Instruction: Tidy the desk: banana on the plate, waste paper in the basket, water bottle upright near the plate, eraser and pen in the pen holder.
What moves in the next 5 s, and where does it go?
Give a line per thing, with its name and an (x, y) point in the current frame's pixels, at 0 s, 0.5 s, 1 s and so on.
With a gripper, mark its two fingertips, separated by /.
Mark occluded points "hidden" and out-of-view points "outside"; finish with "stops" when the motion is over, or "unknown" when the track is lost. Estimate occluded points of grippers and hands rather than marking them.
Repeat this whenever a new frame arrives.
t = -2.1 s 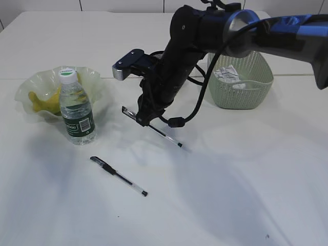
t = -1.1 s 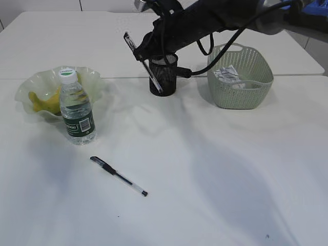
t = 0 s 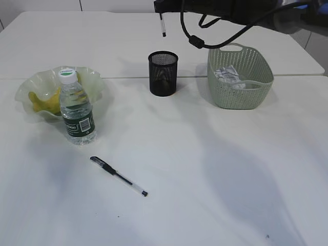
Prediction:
black and clear gel pen: (160, 6) (161, 21) (159, 26) (164, 28) (165, 34) (165, 34) (163, 46) (162, 57) (160, 67) stops
robot's right gripper: outside (158, 10)/(160, 9) (157, 16)/(159, 15) (162, 18)/(164, 17) (163, 25)/(165, 24) (163, 26)/(165, 25) (162, 26)/(166, 24) (161, 27)/(167, 24) (161, 9)/(167, 7) (151, 17)/(156, 14) (158, 53)/(162, 51)

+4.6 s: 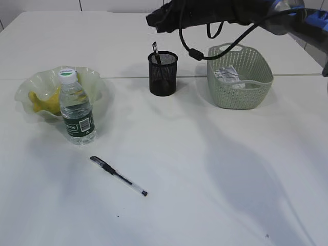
robot's right gripper: (151, 26)/(155, 22) (158, 57)/(162, 54) (159, 63)/(163, 62) (141, 76)/(146, 74) (149, 85)/(154, 82) (121, 115)/(126, 111) (105, 147)/(111, 142) (109, 156)/(115, 150) (102, 166)/(107, 161) (95, 151)/(100, 145) (103, 150)/(107, 143)

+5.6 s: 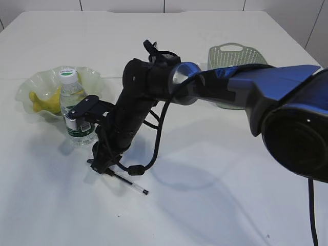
black and clear gel pen: (118, 177) (120, 176) (122, 174) (124, 173) (120, 174) (114, 175) (106, 165) (96, 149) (85, 127) (73, 100) (69, 58)
robot's right gripper: (97, 168)/(101, 162) (99, 170)/(103, 163) (119, 176)/(121, 168) (121, 177)/(124, 170) (122, 176)/(122, 174) (107, 174)/(108, 172) (106, 172)/(107, 171) (93, 149)/(94, 147) (78, 119)/(80, 117) (67, 95)/(69, 94) (66, 46)/(68, 45)

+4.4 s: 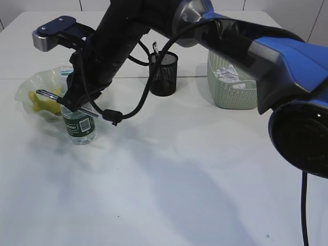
black and clear gel pen: (76, 108) (66, 67) (79, 27) (93, 7) (107, 0) (121, 0) (135, 0) (146, 2) (155, 4) (161, 8) (160, 28)
robot's right gripper: (71, 102)/(72, 100) (64, 57)/(65, 55) (71, 22)/(73, 20) outside outside outside outside outside (148, 6)/(149, 5) (159, 3)/(160, 2) (160, 26)/(161, 25)

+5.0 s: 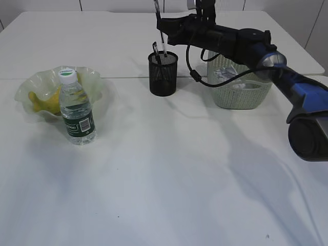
black and clear gel pen: (160, 27) (160, 39) (161, 44) (161, 51) (161, 58) (161, 66) stops
robot's right gripper: (159, 24)/(161, 23) (160, 36)/(161, 35) (161, 40)/(163, 39) (160, 48)/(164, 47) (158, 52)/(164, 49) (160, 44)/(165, 39) (178, 19)/(185, 16) (198, 0)/(206, 0) (232, 6)/(241, 6) outside outside

